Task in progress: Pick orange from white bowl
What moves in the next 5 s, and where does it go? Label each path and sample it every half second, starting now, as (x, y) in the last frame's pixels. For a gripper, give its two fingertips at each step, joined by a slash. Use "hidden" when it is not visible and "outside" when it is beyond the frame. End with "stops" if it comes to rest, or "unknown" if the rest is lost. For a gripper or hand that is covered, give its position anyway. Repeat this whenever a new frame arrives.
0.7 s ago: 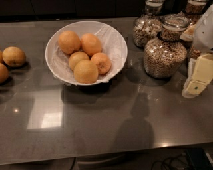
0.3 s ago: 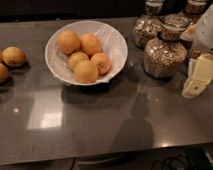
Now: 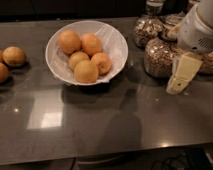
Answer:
robot gripper with cream fingers: (171, 92)/(168, 35) (144, 84)/(142, 29) (132, 80)/(130, 25) (125, 78)/(123, 23) (111, 73)/(112, 22) (100, 71)/(103, 22) (94, 68)/(97, 19) (80, 61)/(81, 11) (73, 58)/(76, 11) (67, 56)/(71, 16) (64, 52)/(67, 26)

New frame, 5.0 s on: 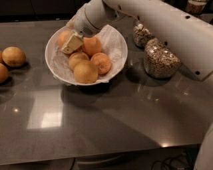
orange: (69, 42) (69, 42) (69, 42) (69, 42) (69, 42) (69, 42) (69, 42) (70, 39) (76, 33) (82, 32) (89, 33)
robot gripper with cream fingers: (64, 52)/(67, 26) (64, 52)/(67, 26) (64, 53)/(68, 28) (64, 55)/(69, 31) (64, 55)/(70, 32) (64, 55)/(70, 32) (65, 55)/(71, 33) (67, 53)/(72, 29) (74, 47)/(77, 22) (80, 47)/(82, 20) (89, 50)/(88, 20)

